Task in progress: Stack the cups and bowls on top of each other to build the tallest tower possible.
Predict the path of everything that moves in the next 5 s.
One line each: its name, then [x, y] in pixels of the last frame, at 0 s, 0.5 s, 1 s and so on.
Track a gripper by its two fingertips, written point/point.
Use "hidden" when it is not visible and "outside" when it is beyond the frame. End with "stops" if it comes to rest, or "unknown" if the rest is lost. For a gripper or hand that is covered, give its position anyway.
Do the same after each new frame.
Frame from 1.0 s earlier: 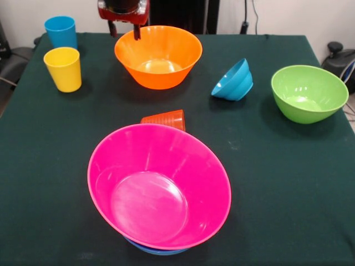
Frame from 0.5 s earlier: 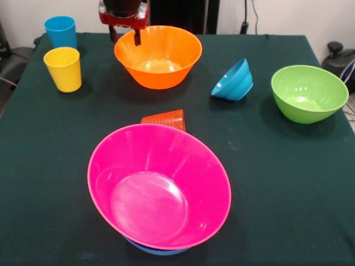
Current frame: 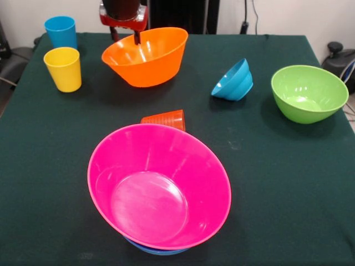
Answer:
orange bowl: [146, 57] [149, 58] [150, 60] [153, 59] [165, 44] [166, 42] [165, 49] [142, 49] [119, 46] [124, 42] [134, 30]
gripper: [137, 44]/[121, 41] [140, 45]/[124, 43] [140, 45]/[125, 42] [137, 44]/[127, 43] [133, 44]/[129, 44] [133, 44]/[129, 44] [131, 41]/[128, 40] [115, 17]/[115, 17] [103, 6]/[103, 6] outside outside

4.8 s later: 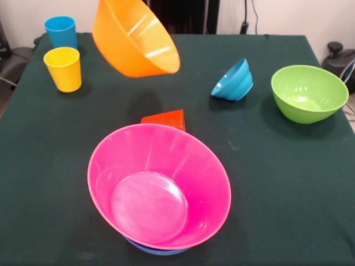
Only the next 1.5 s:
orange bowl: [134, 37] [135, 20] [141, 7] [153, 0]

